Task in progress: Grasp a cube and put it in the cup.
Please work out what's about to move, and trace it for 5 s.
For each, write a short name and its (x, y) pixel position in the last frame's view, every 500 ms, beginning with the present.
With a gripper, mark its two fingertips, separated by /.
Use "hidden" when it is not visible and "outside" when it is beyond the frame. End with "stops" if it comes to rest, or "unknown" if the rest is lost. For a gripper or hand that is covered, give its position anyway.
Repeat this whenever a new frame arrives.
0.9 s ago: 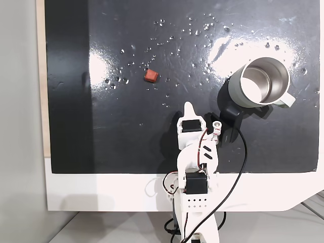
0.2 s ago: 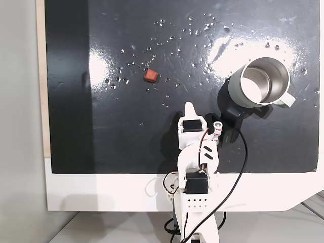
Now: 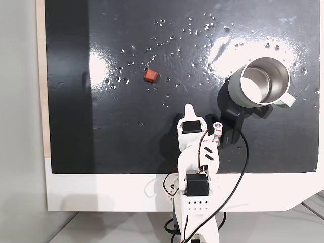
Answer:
gripper: (191, 106)/(191, 106) (180, 86)/(180, 86) (168, 60)/(168, 60) (149, 64)/(149, 64) (147, 75)/(147, 75) (156, 70)/(156, 70) (153, 69)/(153, 69) (152, 81)/(157, 68) (150, 81)/(156, 64) (151, 81)/(157, 66) (155, 82)/(157, 75)

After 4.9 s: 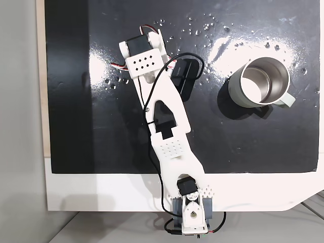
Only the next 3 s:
small red cube: hidden hidden hidden hidden (229, 51) (263, 68) (262, 82)
gripper: (154, 81)/(158, 71) (155, 81)/(156, 77) (151, 71)/(152, 68) (158, 65)/(160, 61) (221, 58)/(224, 54) (272, 75)/(275, 71) (266, 90)/(268, 87)

